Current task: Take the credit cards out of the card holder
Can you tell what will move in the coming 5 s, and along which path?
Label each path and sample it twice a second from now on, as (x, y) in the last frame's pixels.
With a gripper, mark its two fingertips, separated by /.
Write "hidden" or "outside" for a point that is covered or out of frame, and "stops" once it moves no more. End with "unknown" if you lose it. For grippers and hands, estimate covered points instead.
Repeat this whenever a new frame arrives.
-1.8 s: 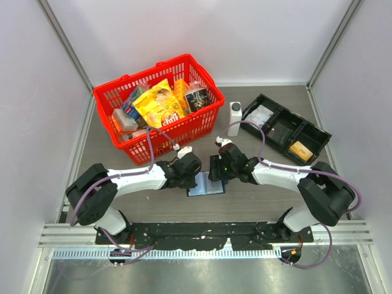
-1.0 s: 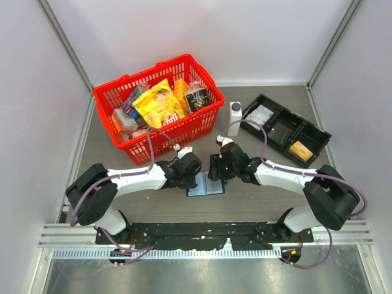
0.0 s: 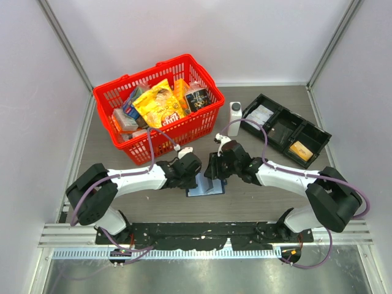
black credit card: (209, 183) (204, 183) (197, 184) stops
robot's left gripper: (193, 185)/(196, 185) (191, 183)/(195, 183) (188, 182)/(193, 181) (190, 181)/(191, 181) (192, 183)/(192, 183) (192, 183)/(192, 183) (192, 183)/(193, 183) (187, 184)/(192, 182) (186, 184)/(187, 184) stops
robot's right gripper: (205, 175)/(211, 174) (195, 179)/(201, 178) (196, 182)/(202, 181) (200, 181)/(206, 181) (199, 181)/(203, 181) (199, 180)/(200, 181) (201, 183)/(201, 183) (200, 180)/(201, 181) (198, 181)/(202, 183) stops

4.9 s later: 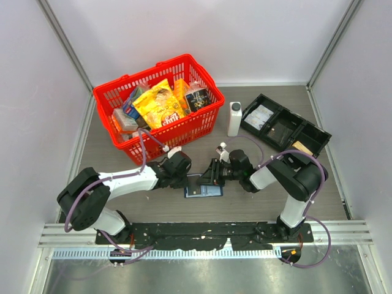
black credit card: (194, 185) (194, 185) (194, 184) (197, 184) (198, 183) (199, 183) (199, 184) (202, 183) (208, 181) (218, 177) (223, 162)
robot's left gripper: (187, 184)/(187, 184) (187, 184)/(187, 184) (187, 185)/(187, 185) (188, 184)/(188, 184) (188, 182)/(190, 181) (192, 183)/(192, 183) (193, 183)/(193, 183) (193, 183)/(193, 183) (193, 183)/(193, 183) (191, 184)/(192, 184) (188, 169)/(204, 165)
robot's right gripper: (196, 182)/(200, 183) (191, 183)/(194, 184) (189, 182)/(192, 185) (196, 181)/(197, 182) (197, 183)/(197, 183) (197, 183)/(197, 183) (196, 182)/(199, 184) (200, 181)/(202, 182) (207, 181)/(207, 181) (217, 177)/(218, 177) (223, 160)/(223, 160)

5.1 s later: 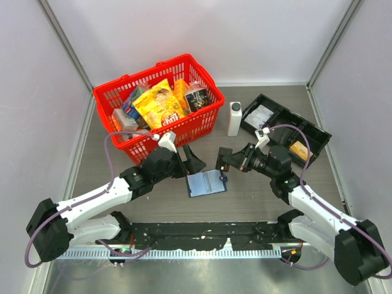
black credit card: (224, 159) (229, 153) (228, 154) (227, 156) (213, 172) (212, 178) (213, 179) (231, 152) (264, 131) (277, 129) (276, 131)
robot's left gripper: (189, 167)/(205, 164) (206, 156)/(217, 156) (224, 154)/(227, 155) (220, 158)/(220, 158) (206, 174)/(206, 174) (205, 180)/(205, 180) (206, 177)/(206, 180) (167, 138)/(187, 153) (141, 131)/(166, 137) (135, 129)/(161, 134) (135, 129)/(161, 134)
robot's right gripper: (223, 158)/(224, 158) (229, 151)/(229, 151) (232, 149)/(232, 149) (230, 153)/(231, 152) (228, 160)/(235, 150) (223, 180)/(224, 168) (217, 178)/(217, 177) (236, 148)/(236, 148) (277, 131)/(278, 132) (278, 129)/(278, 129) (275, 131)/(279, 133)

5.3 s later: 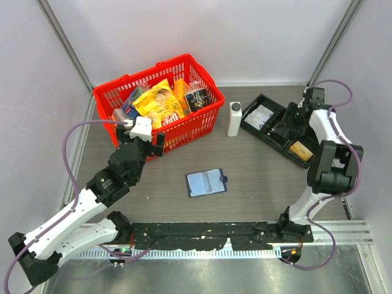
blue card holder: (206, 183) (206, 183) (206, 183) (208, 183) (215, 182) (222, 181) stops
robot's left gripper: (134, 129)/(160, 133) (141, 130)/(166, 135) (169, 146)/(191, 149) (190, 172)/(204, 173) (199, 180)/(206, 181) (201, 184)/(204, 184) (203, 183)/(208, 183) (213, 178)/(218, 178) (213, 179)/(217, 179) stops
robot's right gripper: (278, 128)/(289, 133) (247, 138)/(261, 140) (208, 168)/(218, 166) (211, 178)/(219, 177) (217, 178)/(225, 176) (225, 177)/(235, 175) (231, 173)/(242, 172) (232, 174)/(243, 173) (229, 175)/(238, 175) (224, 175)/(235, 173) (228, 175)/(239, 174)

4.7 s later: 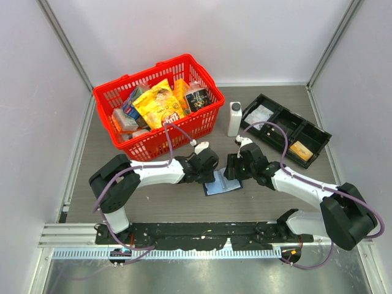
robot's left gripper: (210, 180)/(214, 179) (210, 180)/(214, 179) (210, 180)/(214, 179) (209, 180)/(213, 180) (206, 181)/(210, 180) (199, 180)/(203, 180) (197, 180)/(201, 179) (199, 179)/(203, 179) (203, 182)/(203, 182) stops
robot's right gripper: (225, 175)/(236, 173) (228, 175)/(238, 174) (227, 176)/(235, 175) (226, 178)/(232, 177) (217, 177)/(221, 175) (209, 183)/(214, 181) (206, 183)/(216, 180) (210, 178)/(217, 177) (211, 181)/(217, 181) (212, 182)/(215, 182) (215, 180)/(215, 180)

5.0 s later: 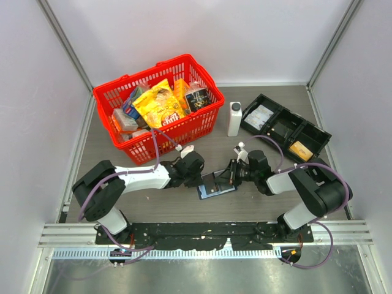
black credit card: (209, 184) (210, 184) (211, 184) (212, 183) (212, 183) (212, 183) (213, 183) (214, 183) (219, 180) (231, 166) (233, 153)
robot's left gripper: (202, 182)/(202, 182) (202, 182)/(202, 182) (202, 182)/(202, 182) (202, 182)/(202, 182) (204, 181)/(207, 181) (206, 182)/(206, 182) (205, 183)/(205, 183) (205, 183)/(205, 183) (205, 183)/(205, 183) (196, 181)/(199, 180) (194, 166)/(211, 163)
robot's right gripper: (215, 180)/(215, 180) (217, 181)/(219, 181) (216, 182)/(217, 182) (219, 180)/(219, 180) (217, 180)/(217, 180) (217, 180)/(217, 180) (220, 180)/(220, 180) (217, 179)/(220, 180) (222, 176)/(223, 177) (235, 163)/(235, 163) (238, 149)/(238, 149)

